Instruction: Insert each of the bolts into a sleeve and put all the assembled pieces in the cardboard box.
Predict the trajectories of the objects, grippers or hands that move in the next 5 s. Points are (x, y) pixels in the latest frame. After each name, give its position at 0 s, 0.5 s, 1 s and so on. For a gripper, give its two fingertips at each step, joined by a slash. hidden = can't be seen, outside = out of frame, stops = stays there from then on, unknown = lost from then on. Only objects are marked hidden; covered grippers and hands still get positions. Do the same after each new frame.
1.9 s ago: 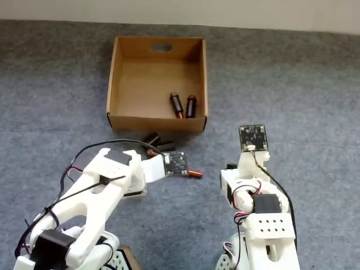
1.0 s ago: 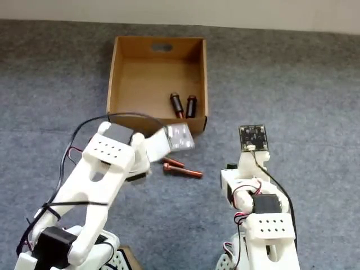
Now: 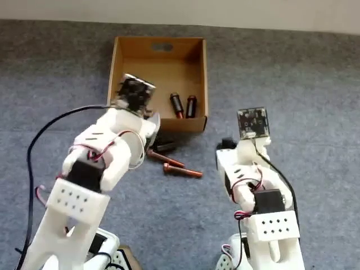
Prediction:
copper bolt: (146, 127) (144, 82) (171, 87) (201, 98) (212, 104) (205, 101) (201, 100) (202, 101) (206, 103) (209, 105) (214, 102)
black sleeve: (227, 146) (219, 111) (222, 111) (223, 112) (217, 117) (214, 121) stops
left gripper: (143, 113)/(157, 114) (134, 64)/(153, 66) (157, 69)/(178, 72) (187, 80)/(207, 87) (201, 84)/(221, 94) (194, 79)/(214, 88) (190, 79)/(210, 87) (192, 79)/(212, 88) (196, 81)/(216, 91) (200, 84)/(218, 94) (208, 80)/(226, 89)
right gripper: (219, 146)/(234, 143) (211, 110)/(227, 108) (214, 110)/(230, 108) (215, 111)/(231, 110) (208, 116)/(225, 113) (205, 120)/(222, 117) stops

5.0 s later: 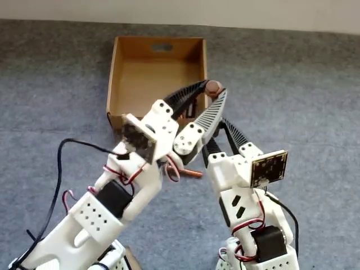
copper bolt: (214, 102) (215, 103) (218, 105) (214, 108) (211, 109) (215, 104) (217, 106) (215, 111) (213, 120) (212, 124) (211, 127)
left gripper: (208, 80)/(226, 89) (209, 82)/(228, 91) (213, 84)/(231, 93) (205, 88)/(223, 98) (200, 89)/(218, 99) (211, 83)/(229, 93) (215, 88)/(232, 97) (213, 94)/(231, 103) (209, 106)/(226, 114) (207, 110)/(224, 119) (202, 113)/(219, 121)

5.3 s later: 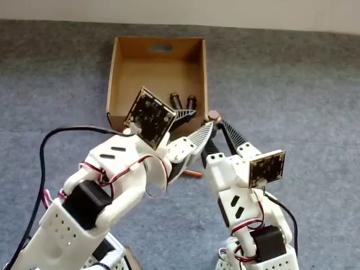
copper bolt: (212, 128) (212, 124) (212, 120) (205, 105) (184, 74) (171, 84) (160, 95) (165, 99) (171, 98) (170, 101) (169, 105)
black sleeve: (212, 125) (213, 121) (213, 118) (205, 103) (184, 71) (170, 81) (160, 93) (165, 96) (171, 95) (170, 99) (169, 102)
left gripper: (196, 112)/(214, 121) (161, 128)/(177, 134) (126, 144)/(139, 147) (105, 154)/(117, 155) stops
right gripper: (204, 123)/(221, 120) (204, 119)/(222, 116) (204, 116)/(222, 112) (196, 102)/(214, 98) (177, 74)/(191, 70) (165, 83)/(177, 81) (155, 95)/(166, 92) (160, 98)/(171, 96) (166, 96)/(178, 95) (165, 91)/(180, 90) (166, 86)/(183, 84)

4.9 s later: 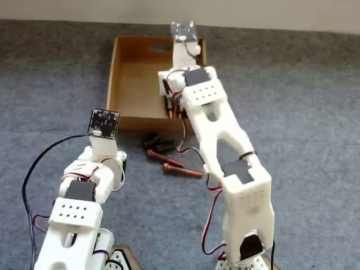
black sleeve: (165, 147) (165, 147) (165, 147) hidden hidden hidden hidden (202, 147) hidden hidden hidden
right gripper: (165, 87)/(181, 86) (172, 80)/(188, 78) (174, 138)/(188, 132) (163, 153)/(175, 144) (162, 154)/(171, 143) (161, 155)/(168, 143) (165, 153)/(170, 143) (189, 152)/(195, 143) (217, 163)/(225, 156) (228, 168)/(237, 161) (231, 164)/(238, 156)

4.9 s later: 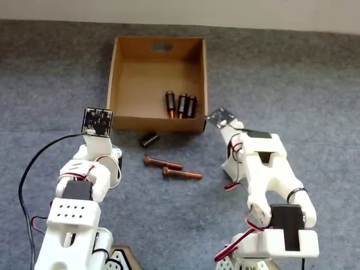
left gripper: (101, 154)/(114, 156) (102, 152)/(114, 154) (104, 151)/(116, 152) (121, 150)/(134, 153) (146, 162)/(158, 167) (148, 164)/(161, 165) (151, 166)/(164, 163) (153, 167)/(165, 161) (153, 166)/(166, 160) (154, 165)/(166, 159) (149, 162)/(159, 155)
right gripper: (229, 165)/(237, 157) (228, 152)/(239, 146) (224, 139)/(239, 136) (223, 136)/(237, 135) (224, 130)/(239, 128) stops

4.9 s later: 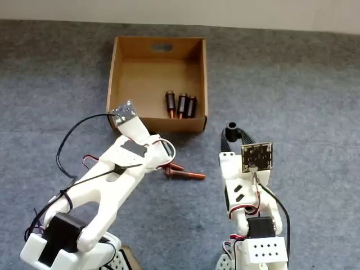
black sleeve: (231, 132) (231, 132) (231, 132) (231, 132) (231, 132) (231, 132) (231, 132) (233, 131) (236, 126) (234, 121) (227, 121)
copper bolt: (165, 162) (155, 165) (148, 170) (140, 173) (129, 176) (127, 177) (126, 177) (126, 176) (125, 167) (122, 124) (119, 81)
copper bolt: (185, 174) (184, 180) (184, 185) stops
left gripper: (151, 162)/(161, 155) (143, 161)/(151, 156) (138, 164)/(146, 159) (134, 165)/(142, 163) (129, 166)/(137, 168) (126, 166)/(136, 169) (126, 167)/(135, 170) (127, 166)/(135, 169) (124, 154)/(134, 157) (116, 110)/(130, 111) (110, 69)/(127, 68)
right gripper: (224, 132)/(238, 130) (224, 132)/(238, 130) (224, 132)/(238, 130) (224, 132)/(238, 130) (224, 132)/(238, 130) (224, 132)/(238, 130) (224, 132)/(238, 130) (225, 131)/(240, 129) (228, 126)/(244, 125) (225, 120)/(242, 120) (218, 120)/(235, 120)

